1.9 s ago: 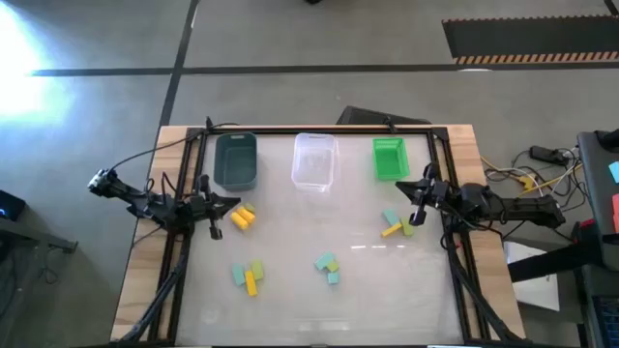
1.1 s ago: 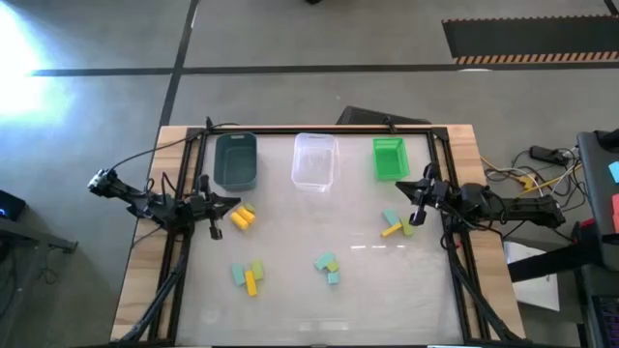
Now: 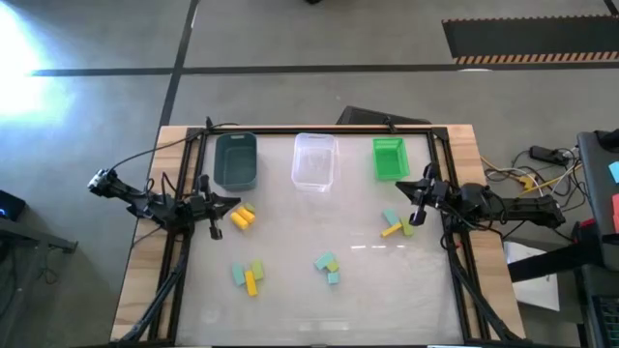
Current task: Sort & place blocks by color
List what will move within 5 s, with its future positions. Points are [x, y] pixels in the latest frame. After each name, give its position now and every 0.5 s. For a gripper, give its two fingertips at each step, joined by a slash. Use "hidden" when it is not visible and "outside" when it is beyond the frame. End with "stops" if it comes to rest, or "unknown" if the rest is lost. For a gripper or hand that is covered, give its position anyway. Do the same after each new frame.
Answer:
robot's left gripper: [241, 201]/[241, 201] [241, 201]/[241, 201] [241, 201]/[241, 201] [241, 201]/[241, 201] [241, 201]/[241, 201] [241, 201]/[241, 201] [235, 193]/[235, 193] [228, 186]/[228, 186] [228, 186]/[228, 186] [228, 186]/[228, 186] [226, 177]/[226, 177]
robot's right gripper: [393, 187]/[393, 187] [393, 187]/[393, 187] [393, 187]/[393, 187] [393, 187]/[393, 187] [393, 187]/[393, 187] [393, 187]/[393, 187] [393, 185]/[393, 185] [394, 183]/[394, 183] [398, 176]/[398, 176] [381, 175]/[381, 175] [374, 188]/[374, 188]

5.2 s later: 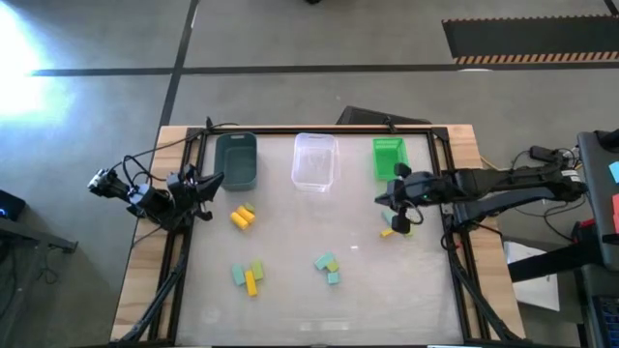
yellow block: [392, 230] [392, 230] hidden hidden hidden [336, 214] [325, 182] [312, 143] hidden [309, 167] hidden
robot's right gripper: [376, 201]/[376, 201] [385, 233]/[385, 233] [387, 240]/[386, 234] [388, 239]/[385, 229] [383, 235]/[383, 234] [343, 221]/[342, 219] [310, 163]/[310, 161] [312, 148]/[313, 146] [309, 156]/[311, 155] [304, 158]/[309, 154] [316, 164]/[321, 158]

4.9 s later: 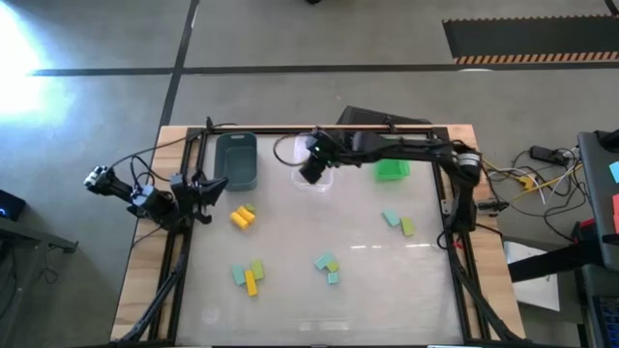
lime green block: [257, 270] [257, 270] [257, 270] hidden hidden hidden [264, 253] hidden hidden hidden [247, 160]
robot's left gripper: [231, 182]/[231, 182] [245, 188]/[245, 188] [269, 234]/[269, 234] [260, 278]/[260, 278] [261, 265]/[261, 265] [265, 254]/[265, 255] [268, 240]/[260, 254] [269, 244]/[260, 255] [268, 245]/[264, 250] [260, 213]/[260, 220] [235, 157]/[240, 161]
robot's right gripper: [313, 160]/[318, 154] [331, 191]/[333, 186] [343, 195]/[344, 191] [348, 192]/[349, 187] stops

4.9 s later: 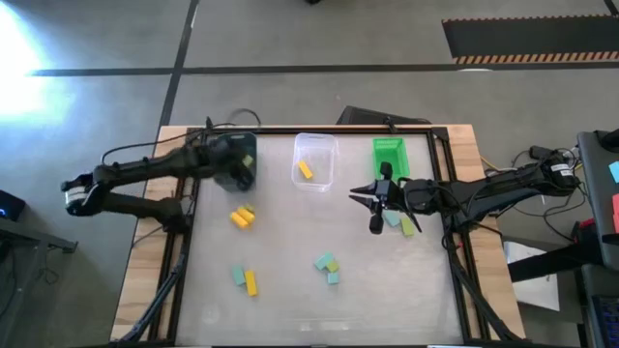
robot's left gripper: [239, 161]/[244, 165] [233, 157]/[239, 162] [233, 152]/[242, 160] [264, 153]/[272, 164] [272, 149]/[279, 161] [272, 148]/[279, 161] [271, 145]/[279, 158] stops
robot's right gripper: [349, 195]/[350, 192] [350, 196]/[350, 192] [352, 198]/[353, 195] [378, 206]/[380, 205] [396, 218]/[399, 217] [389, 216]/[391, 215] [387, 222]/[390, 220] [379, 222]/[390, 216] [381, 215]/[392, 208] [380, 217]/[389, 211] [371, 212]/[377, 209]

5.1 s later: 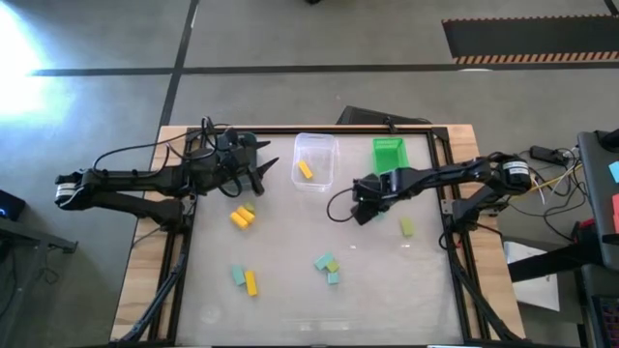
teal block: [377, 214] [386, 168] [389, 164] [386, 162] hidden [386, 162] stops
lime green block: [407, 226] [407, 226] [407, 226] [407, 226] [407, 226] [407, 226] [407, 226] hidden hidden hidden [320, 208]
robot's left gripper: [270, 142]/[278, 156] [270, 141]/[278, 155] [270, 141]/[278, 155] [271, 142]/[278, 155] [272, 146]/[279, 160] [271, 147]/[278, 160] [271, 148]/[278, 161] [271, 147]/[278, 160] [272, 149]/[279, 162] [281, 168]/[285, 182] [284, 184]/[286, 199]
robot's right gripper: [368, 209]/[373, 206] [376, 164]/[381, 161] [384, 155]/[389, 152] [375, 152]/[385, 148] [359, 181]/[368, 176] [381, 213]/[393, 204] [402, 231]/[416, 223] [398, 234]/[409, 229] [393, 229]/[398, 226] [339, 210]/[342, 205] [318, 215]/[319, 208]

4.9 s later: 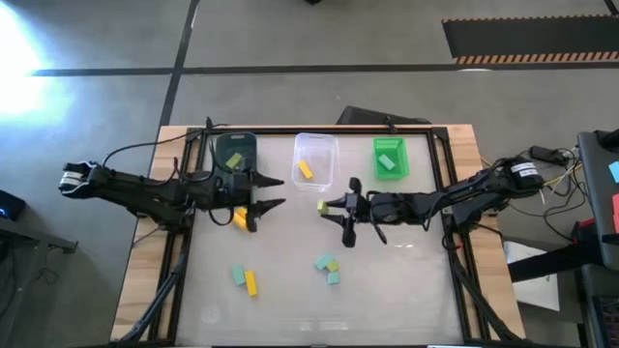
lime green block: [322, 207] [313, 210] [313, 211] [312, 212] [301, 191] hidden [229, 163] [231, 167] [233, 172] [234, 173] hidden
robot's left gripper: [284, 182]/[286, 197] [300, 197]/[300, 213] [316, 204]/[317, 220] [318, 207]/[318, 216] [309, 189]/[311, 196] [249, 150]/[254, 155] [236, 151]/[240, 155] [235, 158]/[240, 162] [232, 154]/[239, 161] [248, 145]/[254, 153] [275, 161]/[279, 172]
robot's right gripper: [321, 213]/[322, 206] [311, 217]/[312, 210] [311, 218]/[311, 211] [310, 218]/[311, 211] [315, 218]/[318, 198] [337, 199]/[341, 183] [337, 200]/[341, 184] [337, 200]/[342, 184] [337, 200]/[342, 184] [340, 211]/[343, 197] [345, 223]/[347, 208]

